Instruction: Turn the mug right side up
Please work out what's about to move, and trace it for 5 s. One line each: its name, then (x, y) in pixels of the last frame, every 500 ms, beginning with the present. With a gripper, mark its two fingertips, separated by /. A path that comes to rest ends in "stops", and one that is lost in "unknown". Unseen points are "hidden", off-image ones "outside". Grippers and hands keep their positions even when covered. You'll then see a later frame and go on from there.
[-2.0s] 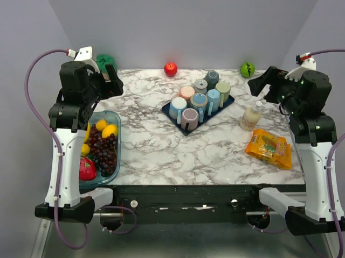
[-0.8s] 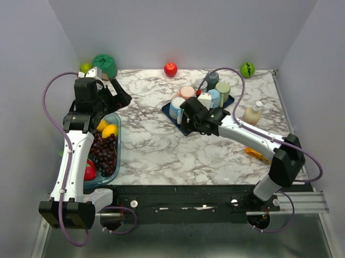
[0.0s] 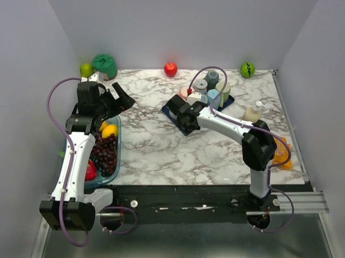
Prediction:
mauve mug with black handle: hidden hidden hidden hidden (188, 110) (183, 90) (176, 77) (175, 75) (176, 76) (175, 77) (172, 78)
robot's left gripper: (120, 108)/(134, 100) (120, 109)/(134, 101) (120, 109)/(134, 101) (120, 110)/(134, 103) (130, 113)/(143, 107) (160, 111)/(168, 111) (175, 102)/(177, 103) (176, 95)/(176, 95) (182, 96)/(182, 96) (182, 97)/(182, 97) (166, 95)/(168, 95)
robot's right gripper: (183, 123)/(195, 125) (186, 127)/(193, 128) (187, 126)/(191, 126) (189, 125)/(189, 125) (193, 118)/(193, 118) (186, 100)/(186, 100) (180, 90)/(180, 90) (179, 91)/(179, 91) (179, 92)/(179, 92) (180, 93)/(182, 93) (191, 97)/(200, 99)

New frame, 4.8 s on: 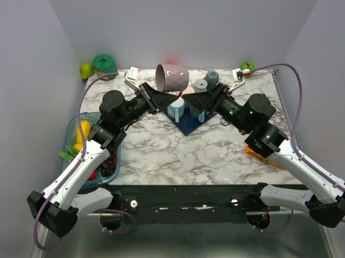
mauve mug with black handle: (172, 78) hidden hidden hidden (139, 119) stops
blue butterfly mug: (198, 105) (198, 105) (198, 105) (198, 105) (198, 105) (198, 105) (198, 105) (198, 105) (200, 103) (203, 93) (196, 76)
robot's left gripper: (176, 96)/(177, 96) (150, 106)/(152, 106) (140, 122)/(142, 122) (139, 128)/(141, 127) (134, 124)/(146, 122) (130, 106)/(148, 103) (132, 100)/(149, 98) (133, 100)/(150, 98) (134, 100)/(151, 98) (140, 99)/(156, 98) (166, 99)/(176, 102)
robot's right gripper: (184, 94)/(191, 95) (195, 105)/(209, 109) (192, 121)/(209, 123) (191, 125)/(209, 127) (189, 126)/(207, 126) (198, 116)/(212, 116) (196, 113)/(206, 111) (200, 113)/(203, 112) (201, 113)/(204, 113) (205, 100)/(209, 100) (200, 88)/(203, 88)

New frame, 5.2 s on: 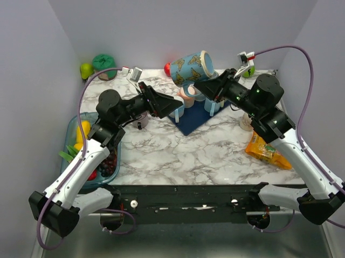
mauve mug with black handle: (139, 119) (139, 119) (139, 119) (139, 119) (139, 119) (139, 119) (139, 119) hidden (137, 115) (134, 114) (131, 114)
blue butterfly mug: (191, 69) (181, 70) (185, 67) (186, 66) (186, 67) (183, 74) (171, 86) (163, 107) (158, 114) (154, 114) (152, 113)
robot's left gripper: (175, 98)/(182, 102) (182, 90)/(186, 94) (184, 86)/(186, 87) (188, 85)/(189, 86) (186, 85)/(187, 86) (179, 86)/(181, 86) (165, 96)/(168, 96) (156, 118)/(159, 118) (155, 124)/(158, 124) (152, 120)/(155, 120) (150, 119)/(153, 119)
robot's right gripper: (195, 83)/(197, 83) (187, 85)/(188, 84) (189, 84)/(190, 83) (189, 84)/(190, 83) (188, 85)/(190, 84) (183, 95)/(190, 94) (193, 100)/(202, 103) (199, 108)/(211, 113) (197, 113)/(209, 118) (197, 114)/(210, 118) (191, 115)/(205, 118)

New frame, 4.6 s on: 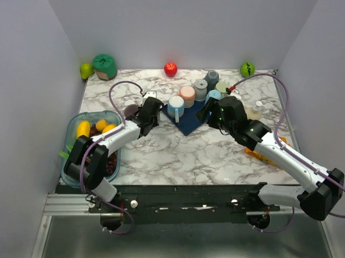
blue and white gradient mug: (176, 108) (176, 108) (176, 108) (176, 108) (176, 108) (175, 107) (174, 102) (173, 94) (168, 83) (165, 74) (165, 71)
robot's left gripper: (150, 119)/(153, 119) (149, 119)/(155, 119) (142, 113)/(157, 112) (132, 112)/(150, 109) (132, 115)/(149, 112) (132, 115)/(150, 112) (134, 116)/(151, 113) (147, 113)/(163, 112) (162, 106)/(175, 107) (171, 94)/(177, 96) (176, 91)/(176, 91)
robot's right gripper: (196, 114)/(209, 118) (190, 115)/(204, 118) (182, 115)/(197, 116) (174, 113)/(187, 111) (176, 112)/(183, 111) (178, 112)/(178, 112) (181, 113)/(181, 113) (180, 101)/(180, 101) (176, 93)/(176, 93) (176, 83)/(176, 83) (175, 84)/(175, 84)

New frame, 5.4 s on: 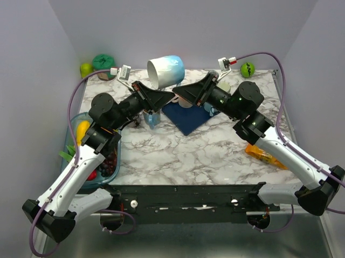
blue and white gradient mug: (166, 72) (149, 93) (140, 128) hidden hidden hidden hidden (132, 137) stops
robot's left gripper: (173, 93)/(174, 93) (152, 112)/(154, 112) (141, 143)/(142, 143) (139, 152)/(141, 152) (138, 148)/(140, 148) (135, 150)/(139, 149) (132, 141)/(145, 137) (136, 123)/(151, 119) (143, 116)/(159, 114) stops
robot's right gripper: (174, 89)/(176, 89) (184, 104)/(194, 107) (189, 110)/(201, 114) (190, 112)/(203, 116) (193, 112)/(206, 116) (194, 115)/(208, 120) (199, 118)/(214, 121) (206, 105)/(221, 106) (204, 106)/(216, 106) (211, 108)/(213, 108) (211, 109)/(212, 109)

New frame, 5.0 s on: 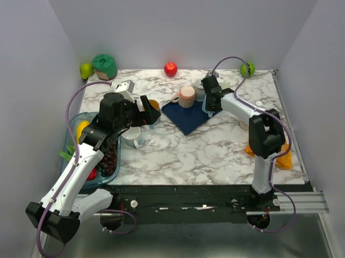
light blue faceted mug: (210, 103) (204, 84) (194, 74) (191, 71) (195, 67) (196, 66) (196, 69) (177, 85) (160, 118) (153, 131) (151, 135)
robot's left gripper: (145, 115)/(161, 114) (152, 115)/(166, 115) (176, 105)/(185, 109) (182, 89)/(186, 93) (188, 85)/(189, 87) (194, 85)/(195, 86) (192, 86)/(193, 87) (176, 100)/(177, 100) (156, 133)/(157, 133) (150, 144)/(151, 144) (149, 144)/(152, 144)
robot's right gripper: (211, 109)/(212, 109) (207, 94)/(208, 94) (195, 86)/(196, 86) (191, 86)/(192, 85) (193, 84)/(193, 83) (192, 83)/(193, 83) (192, 85)/(192, 85) (192, 103)/(201, 104) (200, 112)/(213, 115) (198, 118)/(211, 122) (198, 119)/(214, 122)

